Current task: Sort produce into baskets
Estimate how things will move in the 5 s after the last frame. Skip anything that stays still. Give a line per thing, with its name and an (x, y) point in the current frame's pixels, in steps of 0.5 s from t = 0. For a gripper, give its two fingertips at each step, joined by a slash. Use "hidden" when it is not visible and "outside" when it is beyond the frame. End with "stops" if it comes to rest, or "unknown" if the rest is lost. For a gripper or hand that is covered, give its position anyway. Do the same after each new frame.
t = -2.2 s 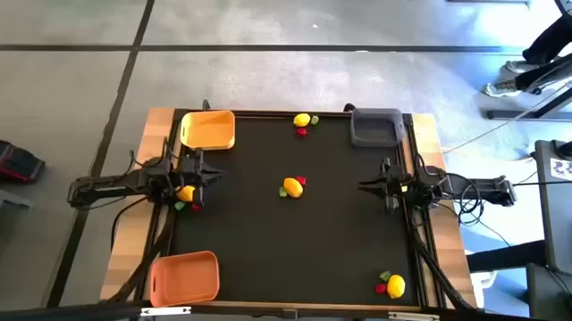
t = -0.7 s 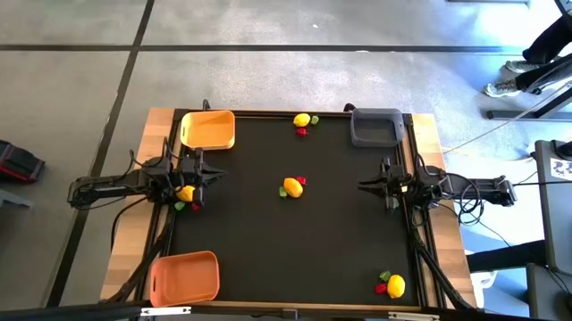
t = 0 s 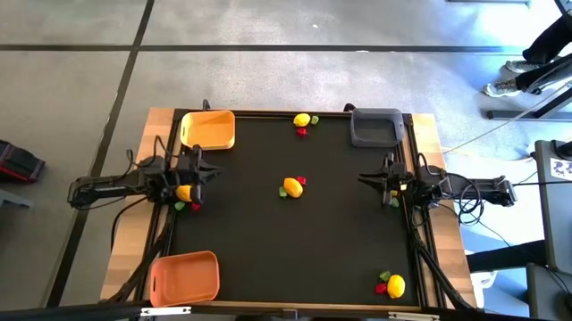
left gripper: (224, 169)/(224, 168) (229, 160)/(229, 157) (240, 160)/(242, 153) (253, 160)/(255, 152) (259, 155)/(259, 144) (264, 147)/(258, 137) (274, 169)/(269, 158) (282, 190)/(281, 176) (285, 198)/(285, 184) stops
right gripper: (357, 179)/(358, 175) (358, 175)/(360, 171) (359, 169)/(362, 164) (359, 169)/(362, 164) (361, 163)/(365, 158) (362, 160)/(366, 155) (359, 171)/(362, 163) (356, 179)/(359, 166) stops

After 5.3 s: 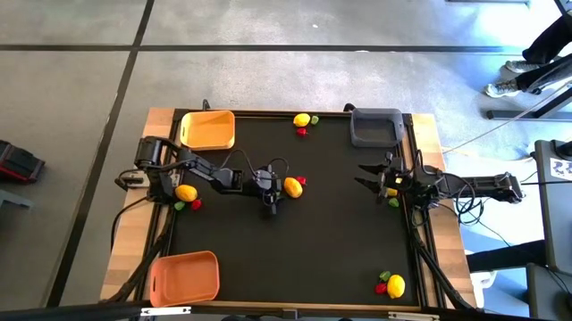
left gripper: (282, 196)/(282, 188) (271, 175)/(271, 168) (261, 155)/(260, 148) (251, 134)/(249, 128) (244, 133)/(241, 127) (237, 131)/(233, 125) (230, 130)/(225, 123) (246, 142)/(242, 132) (262, 153)/(259, 142) (269, 158)/(265, 146) (269, 159)/(265, 147)
right gripper: (353, 177)/(357, 165) (353, 176)/(358, 164) (354, 175)/(359, 163) (354, 174)/(359, 161) (354, 174)/(359, 162) (353, 174)/(359, 162) (353, 174)/(359, 162) (352, 174)/(358, 162) (351, 174)/(356, 162) (340, 175)/(346, 163) (324, 178)/(330, 165)

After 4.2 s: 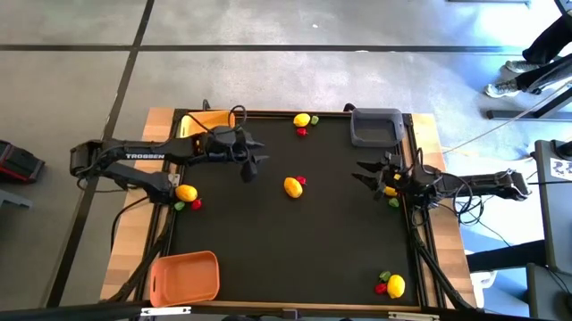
orange mango: (293, 187) (293, 187) (293, 187) (293, 187) (293, 187) (293, 186) (291, 186) (290, 185) (293, 181) (312, 160) (340, 133)
right gripper: (350, 174)/(356, 162) (334, 177)/(340, 164) (317, 179)/(324, 166) (307, 185)/(313, 171) (296, 190)/(302, 175) (290, 194)/(295, 178) (290, 194)/(294, 178) (290, 193)/(293, 178) (292, 189)/(297, 174) (309, 167)/(316, 152) (337, 140)/(344, 126)

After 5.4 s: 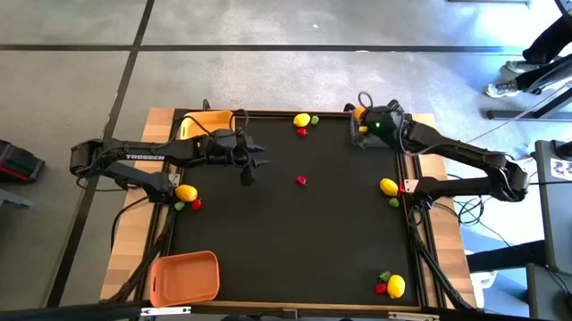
orange mango: (361, 114) (376, 107) (374, 111) (368, 118) (366, 120) stops
left gripper: (270, 161)/(266, 149) (270, 161)/(266, 149) (270, 161)/(266, 149) (270, 161)/(266, 149) (270, 161)/(266, 149) (270, 161)/(266, 149) (266, 159)/(262, 146) (250, 150)/(246, 139) (228, 141)/(222, 130) (217, 139)/(210, 128) (218, 139)/(211, 129)
right gripper: (357, 120)/(365, 108) (370, 113)/(379, 102) (368, 117)/(378, 106) (362, 124)/(371, 112) (361, 126)/(370, 114) (358, 126)/(369, 112) (358, 123)/(371, 106) (357, 120)/(369, 104) (349, 126)/(357, 110) stops

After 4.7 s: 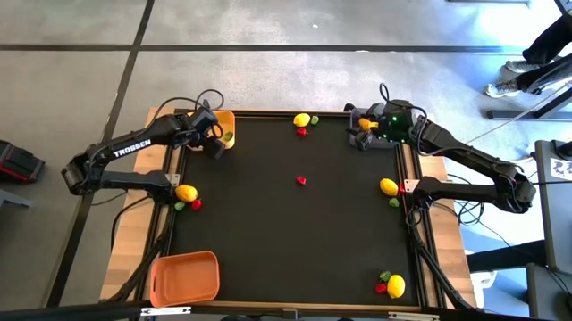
left gripper: (217, 139)/(210, 128) (219, 140)/(212, 129) (223, 144)/(217, 133) (229, 157)/(226, 145) (232, 170)/(231, 157) (233, 173)/(232, 160) (234, 176)/(234, 163) (234, 177)/(234, 164) (236, 177)/(236, 164) (241, 177)/(241, 164) (251, 178)/(250, 166)
right gripper: (345, 129)/(353, 111) (347, 130)/(354, 112) (348, 130)/(355, 112) (347, 132)/(354, 113) (341, 141)/(347, 122) (327, 159)/(332, 140) (314, 177)/(318, 159) (305, 187)/(308, 169) (302, 187)/(304, 172) (300, 184)/(302, 175) (297, 183)/(299, 175)

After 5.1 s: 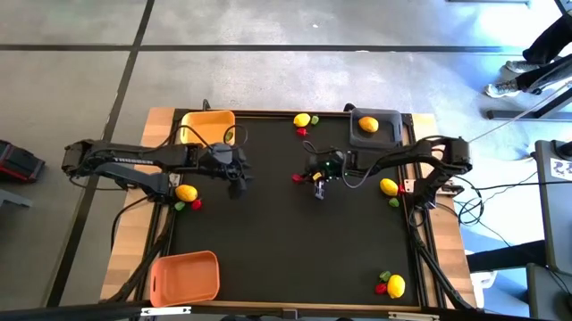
red strawberry: (297, 178) (282, 185) (281, 183) (281, 183) (281, 184) (281, 185) (277, 189) (256, 206) (230, 236) (210, 251) (207, 256)
left gripper: (254, 178)/(252, 166) (265, 175)/(262, 164) (273, 184)/(272, 171) (279, 189)/(279, 177) (280, 189)/(280, 179) (280, 190)/(280, 182) (277, 193)/(277, 186) (255, 209)/(257, 203) (227, 239)/(231, 234) (207, 252)/(213, 248) (204, 258)/(211, 253)
right gripper: (297, 183)/(299, 175) (282, 189)/(283, 182) (281, 188)/(282, 181) (281, 188)/(282, 180) (281, 189)/(282, 180) (282, 191)/(283, 179) (288, 193)/(288, 180) (293, 193)/(296, 180) stops

